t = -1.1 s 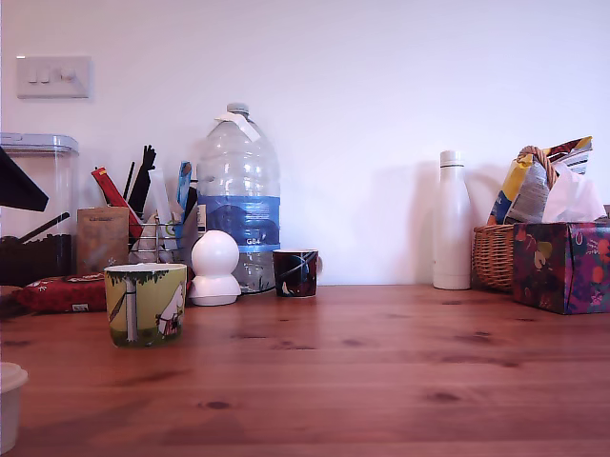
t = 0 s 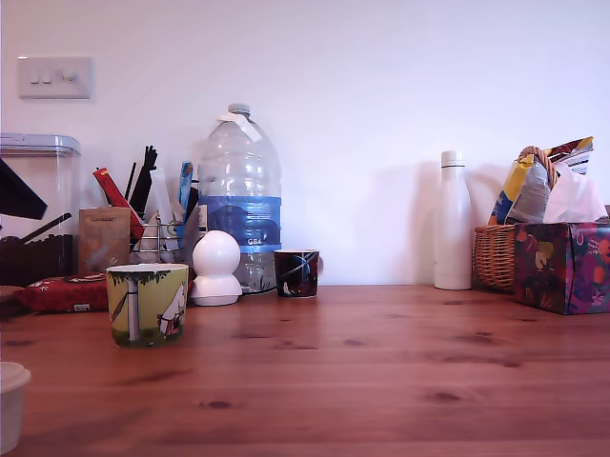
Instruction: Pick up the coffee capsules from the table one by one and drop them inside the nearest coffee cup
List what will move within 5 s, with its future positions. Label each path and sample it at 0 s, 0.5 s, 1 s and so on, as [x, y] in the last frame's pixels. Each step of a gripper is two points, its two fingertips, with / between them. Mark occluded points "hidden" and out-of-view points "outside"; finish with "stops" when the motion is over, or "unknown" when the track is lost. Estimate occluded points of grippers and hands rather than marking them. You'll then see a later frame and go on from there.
white coffee capsule: [7, 408] [7, 408] [7, 408] [7, 408] [7, 408] [11, 406] [23, 404] stops
black robot gripper: [44, 212]/[40, 210] outside outside outside outside outside [16, 432]/[0, 383] [50, 414]/[11, 379] [60, 422]/[17, 387] [63, 412]/[21, 386] [59, 408]/[23, 389]

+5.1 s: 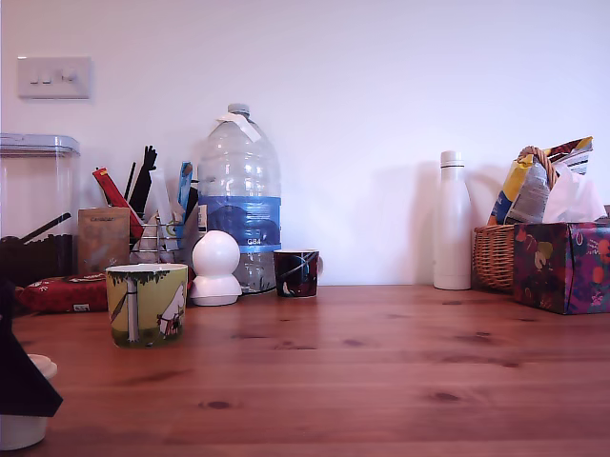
white coffee capsule: [23, 401] [66, 319] [80, 213] [87, 188] [113, 206] [140, 223] [141, 225] [143, 237] [149, 280] stops
black robot gripper: [58, 408]/[23, 389] [99, 325]/[70, 315] [109, 216]/[85, 215] [106, 190]/[96, 190] [118, 210]/[129, 208] [130, 229]/[162, 226] [131, 232]/[163, 227] [132, 233]/[167, 228] [132, 233]/[178, 224] [142, 206]/[167, 199] [122, 159]/[126, 155]

